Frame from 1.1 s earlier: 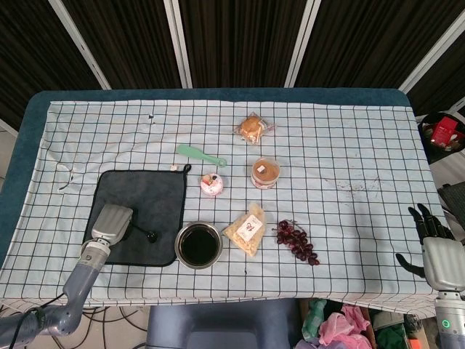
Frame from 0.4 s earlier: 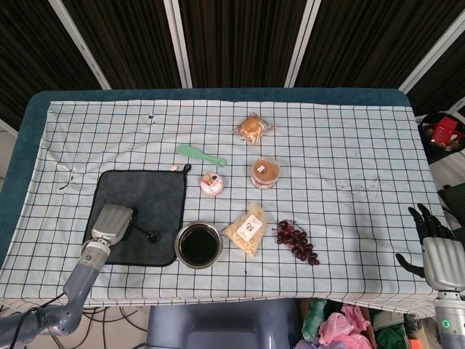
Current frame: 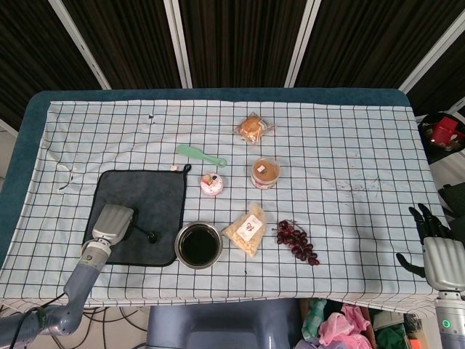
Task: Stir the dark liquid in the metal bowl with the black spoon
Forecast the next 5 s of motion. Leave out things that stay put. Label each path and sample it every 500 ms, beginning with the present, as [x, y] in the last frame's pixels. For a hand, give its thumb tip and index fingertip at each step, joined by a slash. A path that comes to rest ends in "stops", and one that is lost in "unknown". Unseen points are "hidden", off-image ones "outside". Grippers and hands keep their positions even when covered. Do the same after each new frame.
black spoon: [142, 230] [143, 229] [155, 217] [199, 220] hidden hidden hidden hidden hidden hidden hidden
left robot hand: [132, 224]/[134, 217] [134, 219]/[135, 212] [147, 204]/[148, 196] [203, 201]/[196, 199] [211, 213]/[202, 209] [216, 218]/[207, 213] [220, 219]/[211, 214] [227, 223]/[218, 217] [225, 230]/[216, 224] [211, 225]/[203, 219] [223, 223]/[215, 217]
right robot hand: [397, 254]/[410, 208] [398, 254]/[411, 207] [399, 254]/[413, 207] [404, 253]/[421, 206] [405, 254]/[422, 207] [407, 254]/[424, 206] [408, 253]/[427, 206] stops

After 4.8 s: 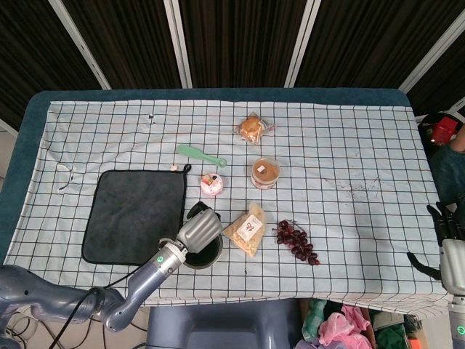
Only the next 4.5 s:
left robot hand: [217, 219]/[208, 213] [234, 229]/[225, 222] [226, 239]/[217, 231] [220, 222]/[211, 216] [226, 228]/[218, 220] [217, 231]/[209, 224] [216, 222]/[206, 217] [225, 211]/[209, 208] [205, 196]/[190, 192] [184, 185]/[171, 179]

